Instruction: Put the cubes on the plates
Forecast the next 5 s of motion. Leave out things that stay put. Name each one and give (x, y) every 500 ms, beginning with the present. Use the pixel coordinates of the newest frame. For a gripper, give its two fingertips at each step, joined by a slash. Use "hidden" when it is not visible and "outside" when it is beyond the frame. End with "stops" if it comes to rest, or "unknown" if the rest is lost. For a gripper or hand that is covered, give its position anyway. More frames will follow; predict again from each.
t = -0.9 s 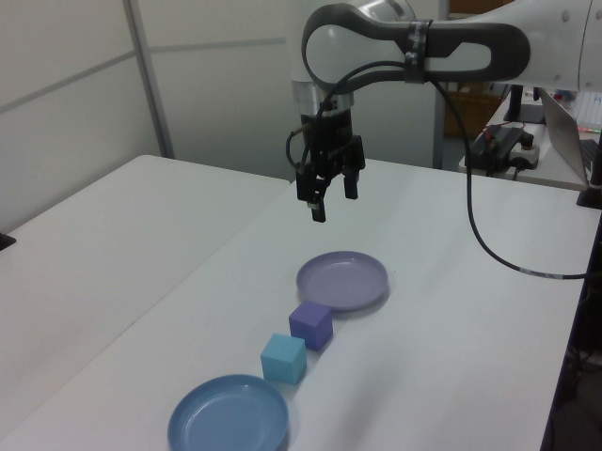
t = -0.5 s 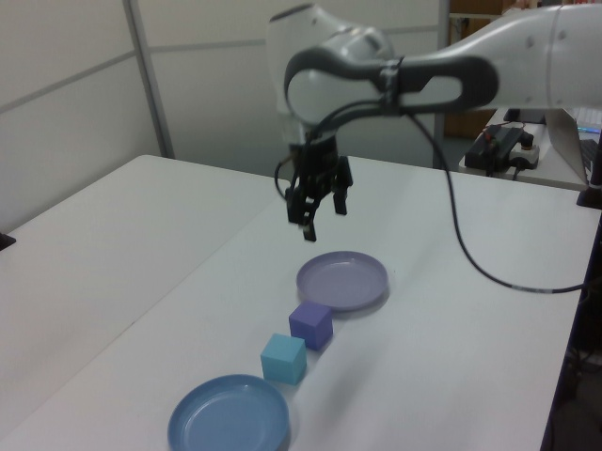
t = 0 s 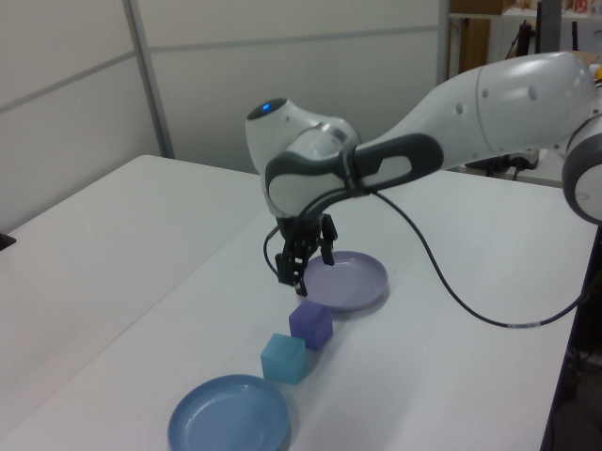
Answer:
purple cube: (311, 325) (311, 325) (309, 324) (314, 321) (312, 322) (333, 274) (347, 254) (350, 264) stops
gripper: (330, 264)/(305, 292) (331, 282)/(307, 312) (325, 299)/(301, 330) (327, 305)/(303, 336) (324, 312)/(307, 333) (331, 253)/(311, 268) (363, 248)/(344, 262) (361, 243)/(332, 264) (319, 267)/(291, 296) (311, 303)/(285, 336) (302, 325)/(277, 361)

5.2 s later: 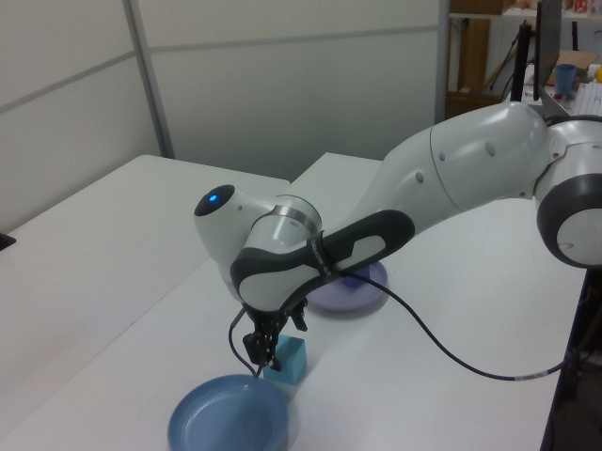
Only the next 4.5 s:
light blue cube: (284, 359) (283, 365) (267, 343) (261, 373) (258, 400) stops
gripper: (303, 330)/(278, 367) (297, 351)/(276, 384) (279, 336)/(260, 360) (274, 373)/(253, 401) (277, 372)/(245, 412) (282, 311)/(249, 350) (331, 237)/(305, 269) (363, 199)/(338, 224) (370, 190)/(345, 214) (372, 186)/(346, 210)

